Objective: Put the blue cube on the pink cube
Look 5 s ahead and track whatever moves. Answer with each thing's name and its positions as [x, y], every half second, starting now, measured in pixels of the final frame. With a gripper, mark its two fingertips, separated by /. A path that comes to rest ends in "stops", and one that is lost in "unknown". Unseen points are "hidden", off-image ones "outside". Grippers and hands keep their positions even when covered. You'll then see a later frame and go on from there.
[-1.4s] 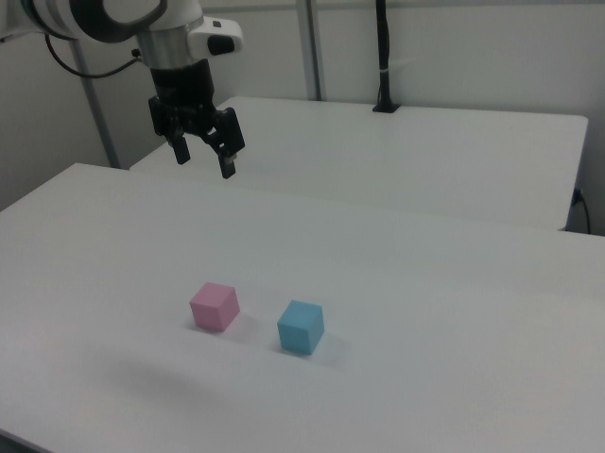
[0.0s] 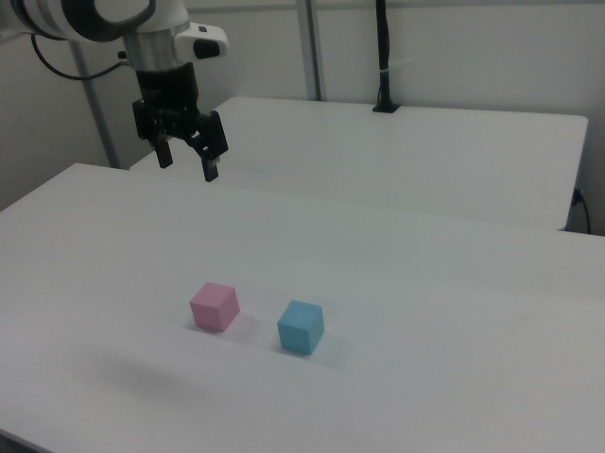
blue cube: [301, 327] [301, 327] [301, 327] [301, 327] [301, 327] [301, 327] [301, 327] [301, 327] [301, 327] [300, 324] [239, 285]
gripper: [211, 178]/[170, 167] [211, 179]/[170, 167] [211, 179]/[170, 167] [219, 187]/[173, 178] [253, 207]/[203, 200] [279, 246]/[226, 244] [291, 302]/[241, 297] [304, 311]/[259, 303] [327, 327]/[284, 317] [323, 323]/[296, 316] [265, 273]/[240, 266]

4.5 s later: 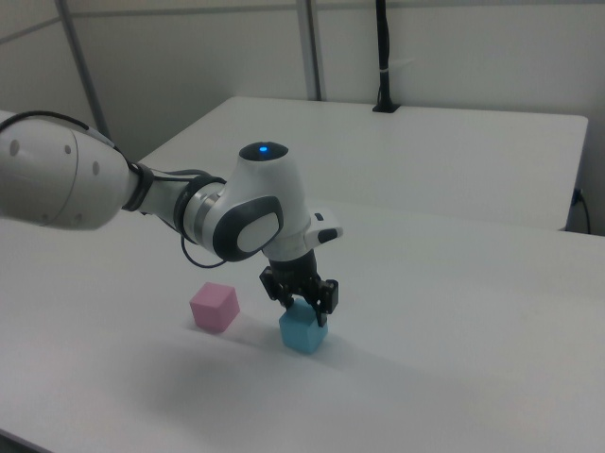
blue cube: [303, 327] [242, 287] [204, 267] [208, 280] stops
gripper: [324, 324]/[295, 317] [269, 275]/[244, 268] [212, 263]/[190, 256] [226, 278]/[205, 274] [230, 277]/[202, 270] [219, 236]/[187, 229] [202, 197]/[170, 191] [210, 184]/[166, 177] [221, 177]/[178, 167] [225, 183]/[183, 172] [228, 181]/[186, 170]

